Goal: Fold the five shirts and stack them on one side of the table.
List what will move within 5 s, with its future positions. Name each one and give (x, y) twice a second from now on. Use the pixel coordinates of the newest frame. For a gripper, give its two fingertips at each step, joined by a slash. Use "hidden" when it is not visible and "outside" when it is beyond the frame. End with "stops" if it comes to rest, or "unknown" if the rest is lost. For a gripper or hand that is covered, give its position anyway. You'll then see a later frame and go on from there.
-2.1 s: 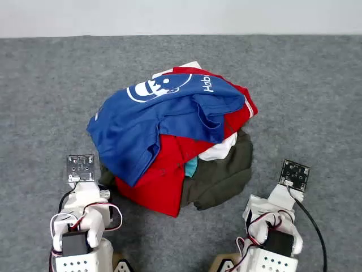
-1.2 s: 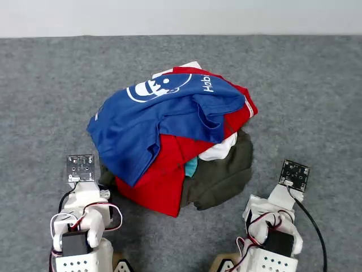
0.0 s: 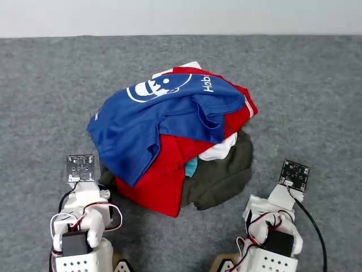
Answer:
blue printed shirt: (159, 118) (159, 118) (159, 118) (159, 118) (159, 118) (140, 115) (94, 109) (47, 103) (19, 106) (18, 122) (17, 133)
red shirt: (179, 141) (179, 141) (179, 141) (179, 141) (179, 141) (158, 140) (107, 139) (56, 138) (25, 144) (24, 159) (23, 176)
white shirt: (187, 118) (187, 118) (187, 118) (187, 118) (187, 118) (166, 121) (115, 129) (64, 138) (34, 148) (37, 158) (37, 159)
left gripper: (102, 188)/(97, 187) (107, 182)/(101, 181) (113, 167)/(103, 164) (145, 153)/(131, 145) (170, 146)/(152, 131) (185, 142)/(164, 122) outside outside outside outside (101, 97)/(72, 91)

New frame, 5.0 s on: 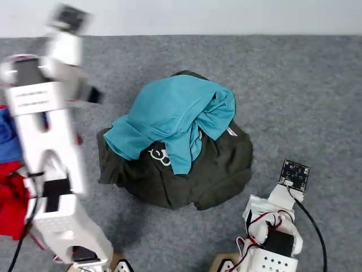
teal shirt: (174, 118) (174, 118) (175, 117) (133, 114) (68, 118) (15, 122) stops
left gripper: (101, 97)/(72, 91) (168, 124)/(147, 110) (171, 116)/(164, 110) outside outside outside outside outside (77, 155)/(63, 150) (115, 175)/(103, 168) (119, 177)/(106, 169)
right gripper: (261, 201)/(266, 202) (261, 201)/(266, 202) (261, 201)/(266, 202) (261, 201)/(266, 202) (261, 201)/(266, 202) (261, 201)/(266, 202) (261, 201)/(266, 202) (261, 201)/(266, 202) (258, 198)/(262, 199) (261, 187)/(266, 186) (253, 180)/(260, 178)

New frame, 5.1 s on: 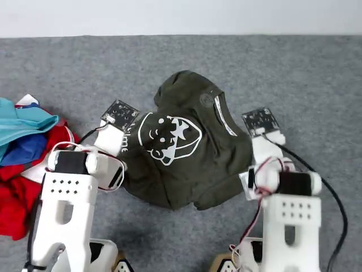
dark olive printed shirt: (181, 148) (181, 148) (181, 148) (181, 148) (180, 147) (179, 147) (177, 148) (176, 149) (174, 150) (173, 150) (172, 147)
left gripper: (119, 177)/(107, 169) (123, 163)/(110, 155) (139, 158)/(131, 150) (135, 153)/(129, 147) (132, 148)/(127, 144) (128, 150)/(124, 146) (124, 156)/(120, 153) (120, 163)/(116, 159) (118, 168)/(113, 164) (115, 166)/(110, 162) (106, 156)/(102, 152)
right gripper: (251, 179)/(259, 176) (256, 170)/(264, 167) (261, 170)/(269, 167) (261, 170)/(269, 167) (260, 171)/(269, 168) (259, 171)/(268, 168) (258, 171)/(266, 168) (256, 171)/(265, 168) (256, 171)/(264, 168) (255, 171)/(264, 168) (252, 173)/(262, 168)

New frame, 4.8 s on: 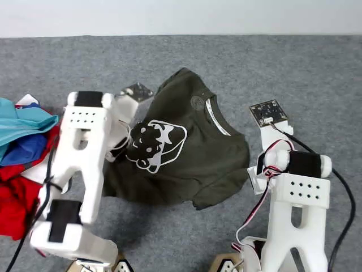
dark olive printed shirt: (173, 149) (172, 144) (164, 143) (163, 143) (162, 143) (159, 138) (160, 139) (160, 140) (159, 141) (153, 132) (157, 102)
left gripper: (111, 159)/(107, 156) (98, 151)/(94, 147) (73, 155)/(68, 153) (70, 156)/(65, 155) (71, 157)/(67, 156) (71, 157)/(67, 156) (71, 157)/(67, 156) (71, 157)/(67, 156) (72, 160)/(68, 159) (76, 122)/(71, 121) (61, 39)/(54, 38)
right gripper: (255, 171)/(264, 168) (248, 175)/(260, 169) (230, 171)/(239, 159) (216, 175)/(224, 162) (204, 178)/(210, 166) (191, 150)/(199, 140) (200, 160)/(207, 150) (204, 159)/(207, 155) (202, 157)/(205, 153) (227, 125)/(230, 122) (286, 74)/(293, 70)

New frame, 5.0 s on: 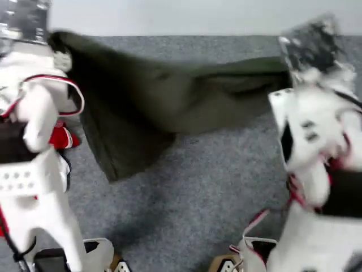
dark olive printed shirt: (157, 102) (174, 109) (173, 150) (184, 169) (188, 163) (188, 138) (190, 118) (192, 129) (192, 141) (193, 144) (195, 147)
left gripper: (61, 39)/(54, 38) (8, 7)/(1, 7) (5, 65)/(0, 66) (32, 85)/(25, 85) (79, 88)/(73, 87) (101, 68)/(95, 67) (114, 47)/(109, 45) (117, 82)/(113, 80) (112, 127)/(107, 124) (106, 148)/(102, 145) (107, 161)/(103, 159)
right gripper: (286, 74)/(293, 70) (342, 101)/(350, 101) (345, 145)/(354, 147) (346, 155)/(354, 157) (295, 106)/(302, 103) (272, 59)/(278, 56) (261, 39)/(267, 36) (255, 72)/(260, 69) (255, 124)/(259, 121) (258, 148)/(262, 144) (266, 159)/(270, 155)

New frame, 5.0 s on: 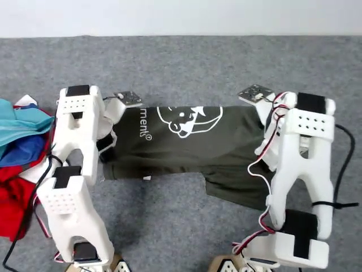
left gripper: (107, 161)/(103, 159) (112, 168)/(106, 166) (115, 169)/(105, 166) (117, 169)/(105, 164) (119, 168)/(104, 163) (121, 149)/(107, 145) (123, 130)/(109, 126) (127, 120)/(116, 117) (134, 122)/(126, 119) (132, 116)/(126, 114) (131, 112)/(126, 110)
right gripper: (266, 159)/(270, 155) (269, 160)/(273, 157) (268, 161)/(273, 157) (267, 162)/(275, 157) (266, 164)/(277, 156) (267, 160)/(278, 152) (268, 155)/(279, 149) (260, 144)/(272, 138) (243, 125)/(255, 120) (242, 116)/(249, 113) (241, 110)/(245, 108)

